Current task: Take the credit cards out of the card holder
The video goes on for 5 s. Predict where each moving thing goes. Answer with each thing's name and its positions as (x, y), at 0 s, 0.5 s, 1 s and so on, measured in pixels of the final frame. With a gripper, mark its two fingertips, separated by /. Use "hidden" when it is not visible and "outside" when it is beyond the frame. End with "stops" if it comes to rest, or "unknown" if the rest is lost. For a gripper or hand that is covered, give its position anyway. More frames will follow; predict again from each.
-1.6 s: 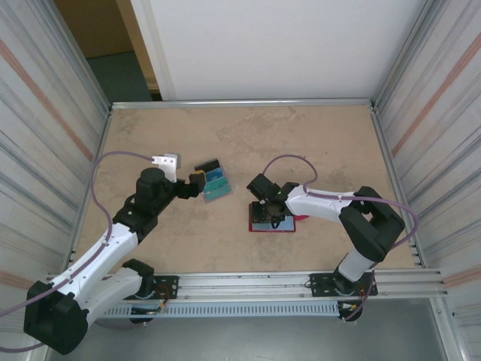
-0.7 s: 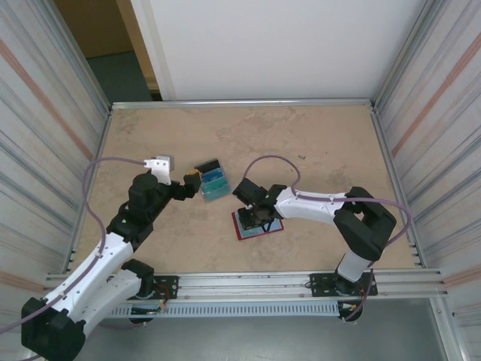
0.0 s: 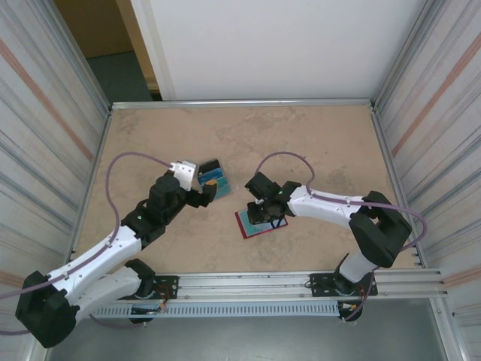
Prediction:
red card holder: (262, 219) (266, 218) (270, 218) stops
teal credit card: (250, 222) (254, 221) (258, 220) stops
robot's left gripper: (187, 171)/(213, 181) (211, 180)/(234, 197) (238, 193)/(256, 212) (242, 194)/(261, 213) (243, 194)/(261, 213) (241, 194)/(260, 212) (237, 192)/(258, 208) (235, 196)/(255, 213) stops
robot's right gripper: (252, 216)/(256, 215) (261, 213)/(264, 213) (263, 211)/(267, 211) (269, 210)/(274, 211) (283, 211)/(290, 213) (292, 215)/(301, 218) (277, 207)/(284, 209) (269, 211)/(273, 213) (269, 211)/(272, 212) (269, 214)/(271, 215) (267, 213)/(268, 214)

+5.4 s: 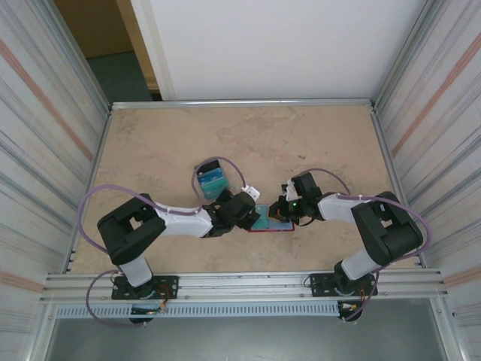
teal credit card: (260, 218) (262, 218) (265, 218) (268, 218) (269, 218) (271, 217) (270, 217) (268, 217) (274, 216) (280, 212) (271, 205)
robot's left gripper: (234, 195)/(254, 211) (234, 195)/(254, 212) (234, 195)/(254, 212) (235, 195)/(254, 212) (244, 192)/(263, 211) (244, 194)/(262, 213) (244, 194)/(263, 213) (245, 195)/(263, 214) (244, 195)/(262, 214) (240, 190)/(260, 208) (225, 179)/(250, 193)
robot's right gripper: (268, 214)/(268, 214) (270, 215)/(270, 215) (275, 214)/(275, 214) (277, 214)/(277, 214) (277, 214)/(277, 214) (279, 213)/(280, 213) (274, 212)/(277, 213) (271, 212)/(272, 212) (278, 212)/(278, 212) (282, 207)/(283, 207) (276, 195)/(276, 195)

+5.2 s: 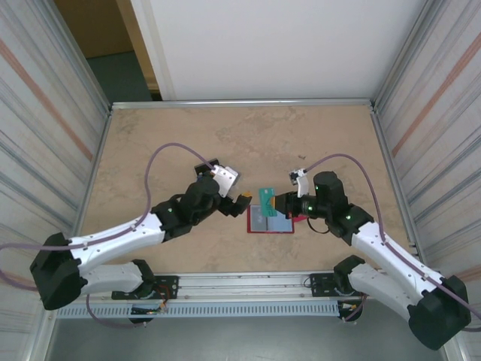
teal credit card: (268, 202) (256, 209) (249, 215) (248, 213) (243, 203) (234, 191) (224, 181) (222, 176) (224, 174) (226, 178) (234, 193)
robot's left gripper: (224, 176)/(248, 193) (230, 182)/(244, 206) (244, 198)/(248, 214) (248, 213)/(248, 213) (244, 205)/(245, 205) (232, 191)/(232, 191) (221, 182)/(221, 182) (218, 178)/(218, 178) (221, 177)/(221, 177) (217, 177)/(226, 181) (219, 170)/(230, 185)
robot's right gripper: (271, 198)/(271, 198) (259, 204)/(259, 204) (251, 211)/(251, 210) (252, 211)/(252, 211) (252, 207)/(258, 199) (262, 190)/(274, 184) (248, 185)/(256, 184) (231, 179)/(236, 178) (230, 176)/(231, 175) (231, 178)/(231, 178) (240, 193)/(240, 193)

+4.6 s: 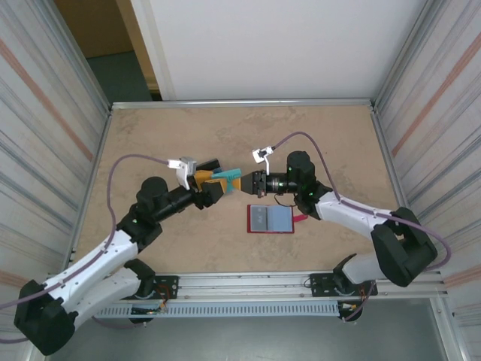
teal credit card: (226, 179) (236, 197) (238, 202) (238, 202) (225, 190) (215, 183) stops
robot's left gripper: (214, 174)/(226, 181) (225, 176)/(233, 191) (235, 193)/(236, 198) (237, 197)/(238, 200) (230, 186)/(230, 186) (213, 178)/(213, 178) (215, 181)/(215, 181) (217, 180)/(217, 180) (215, 176)/(217, 180) (205, 162)/(212, 171) (178, 164)/(203, 177)
robot's right gripper: (232, 181)/(233, 181) (241, 197)/(241, 197) (244, 201)/(244, 201) (244, 201)/(244, 201) (248, 195)/(259, 185) (260, 184)/(282, 177) (263, 182)/(286, 177) (263, 181)/(286, 177) (264, 181)/(287, 176) (272, 178)/(297, 178) (271, 182)/(298, 183)

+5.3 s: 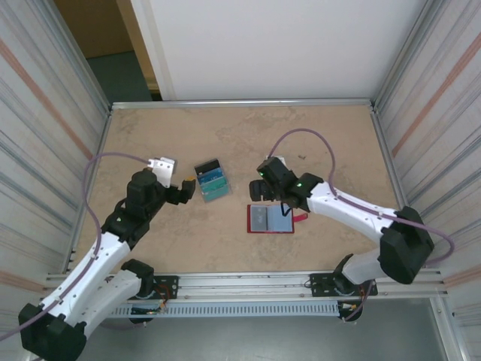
red card holder: (271, 219) (271, 219) (271, 219) (271, 219) (271, 219) (269, 219) (262, 222) (255, 225) (257, 225) stops
black credit card: (259, 219) (259, 219) (259, 219) (259, 219) hidden hidden hidden (243, 226) (245, 226) stops
robot's left gripper: (163, 169)/(191, 178) (154, 177)/(182, 179) (151, 180)/(179, 179) (157, 178)/(184, 177) (159, 176)/(186, 176) (159, 176)/(186, 175) (164, 173)/(191, 174) (168, 169)/(195, 172) (172, 170)/(200, 175) (196, 181)/(222, 196) (209, 206)/(232, 221)
robot's right gripper: (257, 187)/(282, 184) (252, 197)/(276, 193) (251, 211)/(267, 207) (252, 218)/(263, 215) (251, 225)/(264, 222) (254, 224)/(263, 222) (262, 221)/(265, 221) (250, 227)/(252, 226) (259, 221)/(265, 220) (275, 218)/(281, 218) (276, 207)/(283, 208)

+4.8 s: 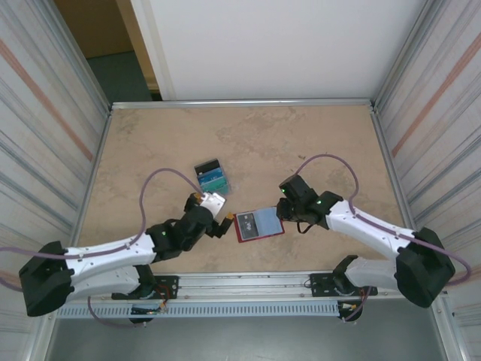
black credit card: (248, 226) (248, 226) (248, 226) (248, 226) (249, 226) (249, 226) (249, 226) (248, 226) (248, 226) (253, 224) (257, 223)
robot's left gripper: (205, 197)/(229, 213) (211, 211)/(235, 224) (217, 209)/(240, 220) (216, 210)/(240, 221) (217, 210)/(240, 221) (216, 210)/(239, 222) (216, 210)/(239, 222) (215, 210)/(239, 222) (215, 210)/(238, 222) (216, 209)/(239, 221) (219, 205)/(241, 220)
robot's right gripper: (281, 209)/(287, 210) (266, 211)/(272, 212) (257, 220)/(262, 220) (254, 222)/(257, 223) (255, 222)/(258, 223) (258, 223)/(261, 224) (256, 224)/(258, 225) (255, 224)/(256, 224) (256, 224)/(256, 224) (264, 221)/(264, 221) (266, 221)/(266, 221)

